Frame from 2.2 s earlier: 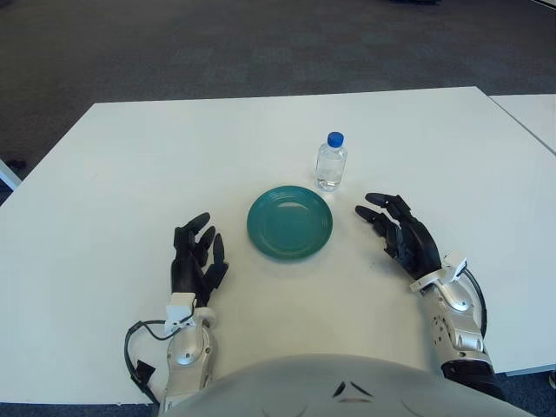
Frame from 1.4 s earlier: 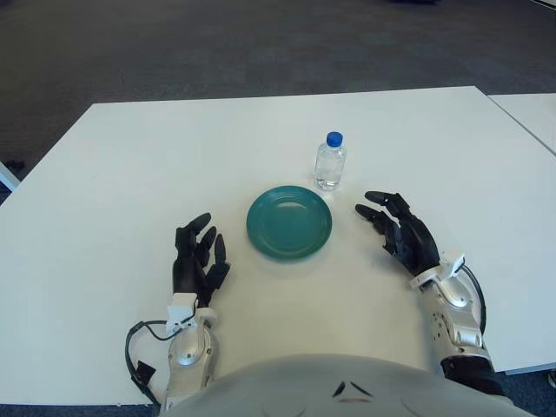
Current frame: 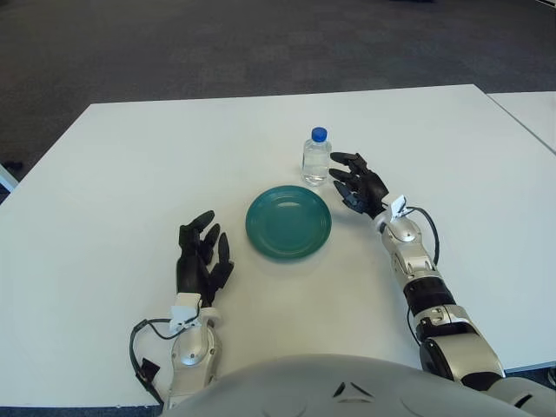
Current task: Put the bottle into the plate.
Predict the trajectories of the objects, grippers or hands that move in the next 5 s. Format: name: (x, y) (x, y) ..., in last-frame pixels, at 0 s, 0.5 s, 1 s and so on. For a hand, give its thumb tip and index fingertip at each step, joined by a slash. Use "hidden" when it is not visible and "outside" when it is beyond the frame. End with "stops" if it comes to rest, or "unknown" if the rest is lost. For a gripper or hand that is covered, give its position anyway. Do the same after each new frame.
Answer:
clear bottle with blue cap: (316, 158) (309, 154) (303, 151) stops
left robot hand: (223, 234)/(213, 212) (226, 233)/(214, 211) (227, 232)/(215, 210) (226, 233)/(214, 210) (223, 238)/(210, 215) (217, 242)/(205, 219) (214, 243)/(202, 220) (211, 243)/(199, 220) stops
right robot hand: (334, 182)/(331, 155) (327, 187)/(323, 153) (321, 188)/(317, 148) (318, 186)/(313, 143) (317, 185)/(311, 142) (318, 185)/(312, 145) (317, 185)/(311, 144) (325, 174)/(321, 138) (334, 161)/(333, 130) (325, 153)/(326, 122) (307, 148)/(310, 119)

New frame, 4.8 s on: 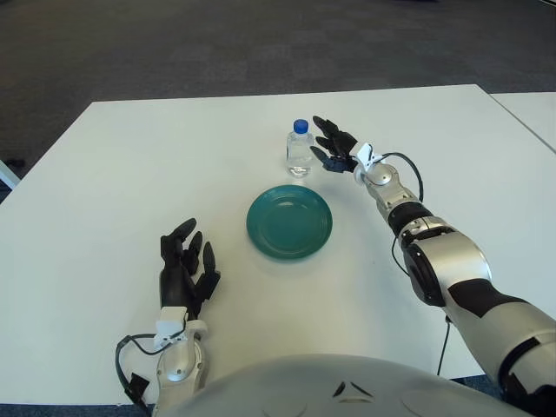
clear bottle with blue cap: (300, 150) (298, 149) (292, 151) (285, 152) (279, 156) (271, 164) (268, 169) stops
left robot hand: (208, 242)/(195, 220) (214, 242)/(201, 219) (219, 242)/(205, 217) (219, 242)/(205, 216) (219, 242)/(204, 217) (219, 242)/(204, 217) (220, 241)/(204, 217) (222, 241)/(205, 216) stops
right robot hand: (311, 147)/(314, 117) (301, 149)/(305, 121) (289, 151)/(293, 121) (281, 148)/(284, 119) (277, 148)/(277, 119) (280, 151)/(276, 126) (288, 149)/(281, 128) (292, 149)/(285, 128) (289, 152)/(281, 134) (284, 159)/(277, 140) (283, 170)/(278, 143)

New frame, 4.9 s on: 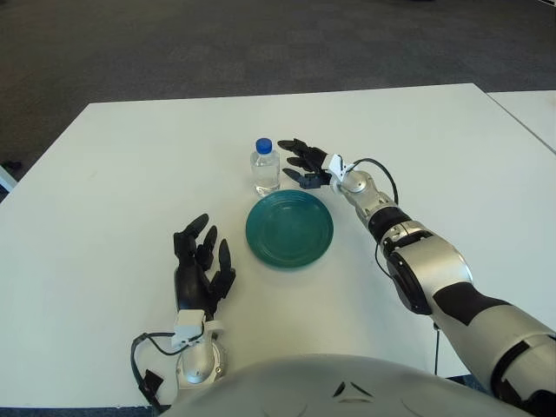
clear bottle with blue cap: (265, 169) (265, 169) (261, 172) (251, 181) (243, 191) stops
left robot hand: (223, 240)/(207, 215) (228, 240)/(210, 214) (231, 240)/(213, 214) (234, 239)/(216, 214) (234, 233)/(215, 209) (231, 232)/(211, 209) (229, 232)/(210, 210) (228, 234)/(206, 213) (226, 228)/(200, 210) (224, 222)/(195, 206) (226, 212)/(193, 198)
right robot hand: (283, 169)/(279, 142) (281, 174)/(275, 145) (277, 181)/(266, 148) (284, 194)/(259, 159) (289, 207)/(255, 171) (295, 214)/(258, 178) (295, 215)/(258, 182) (309, 193)/(285, 165) (319, 188)/(298, 166) (328, 185)/(310, 168) (338, 198)/(317, 182)

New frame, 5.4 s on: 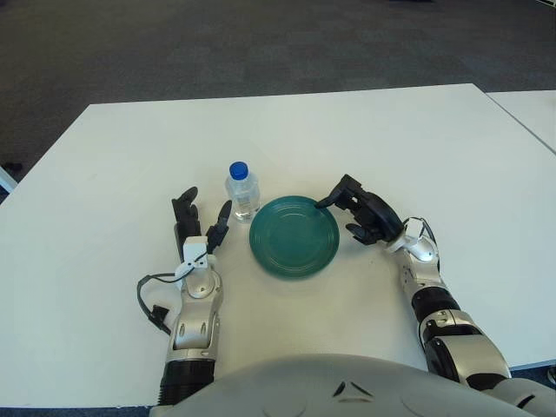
clear bottle with blue cap: (242, 192) (249, 189) (253, 188) stops
teal plate: (295, 237) (308, 205) (314, 177) (313, 169) (314, 173) (314, 175) (317, 173) (318, 172) (316, 172) stops
left robot hand: (230, 202)/(196, 189) (239, 197)/(205, 181) (246, 196)/(213, 177) (251, 197)/(219, 176) (256, 198)/(225, 174) (260, 197)/(229, 173) (264, 196)/(233, 172) (267, 195)/(237, 171) (270, 194)/(239, 170) stops
right robot hand: (347, 227)/(316, 206) (341, 213)/(323, 199) (338, 204)/(329, 194) (339, 201)/(330, 191) (339, 200)/(329, 188) (339, 198)/(328, 186) (342, 196)/(330, 184) (347, 192)/(334, 179) (351, 186)/(339, 174) (355, 180)/(343, 168) (358, 177)/(346, 164)

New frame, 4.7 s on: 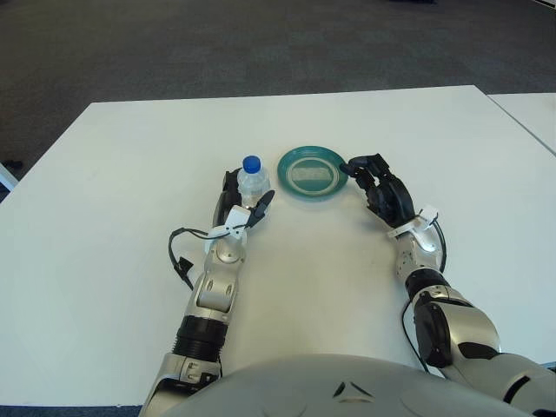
clear bottle with blue cap: (254, 187) (254, 187) (252, 184) (253, 182) (255, 183) (258, 184) (260, 183) (261, 182) (263, 178) (268, 172) (272, 166)
left robot hand: (274, 191)/(243, 169) (274, 192)/(243, 169) (271, 188)/(242, 169) (268, 186)/(245, 169) (268, 187)/(249, 168) (271, 189)/(253, 166) (274, 188)/(257, 165) (275, 187)/(258, 163) (277, 183)/(260, 160) (281, 178)/(264, 155) (284, 173)/(268, 150)
right robot hand: (357, 177)/(345, 165) (359, 177)/(347, 164) (363, 178)/(348, 164) (371, 180)/(349, 165) (376, 183)/(350, 166) (377, 183)/(351, 166) (372, 184)/(347, 169) (364, 189)/(339, 176) (361, 191)/(335, 180) stops

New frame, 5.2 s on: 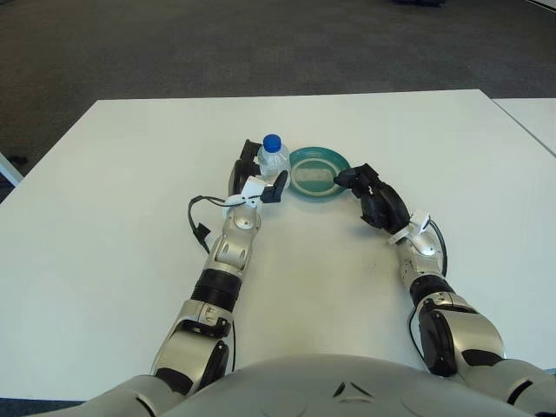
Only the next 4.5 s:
clear bottle with blue cap: (274, 164) (280, 157) (280, 158) (280, 157) (278, 149) (275, 149) (287, 152) (298, 153) (303, 154) (307, 159)
left robot hand: (286, 171)/(270, 149) (292, 164)/(277, 141) (292, 165)/(277, 141) (292, 164)/(277, 140) (290, 156)/(274, 131) (286, 157)/(270, 130) (298, 161)/(284, 134) (308, 163)/(296, 135) (312, 163)/(301, 136) (316, 168)/(306, 143)
right robot hand: (361, 192)/(335, 180) (391, 185)/(381, 154) (392, 189)/(382, 159) (393, 193)/(382, 163) (389, 195)/(379, 164) (386, 196)/(375, 165) (387, 202)/(366, 168) (388, 205)/(361, 166) (390, 204)/(363, 164) (394, 204)/(367, 164)

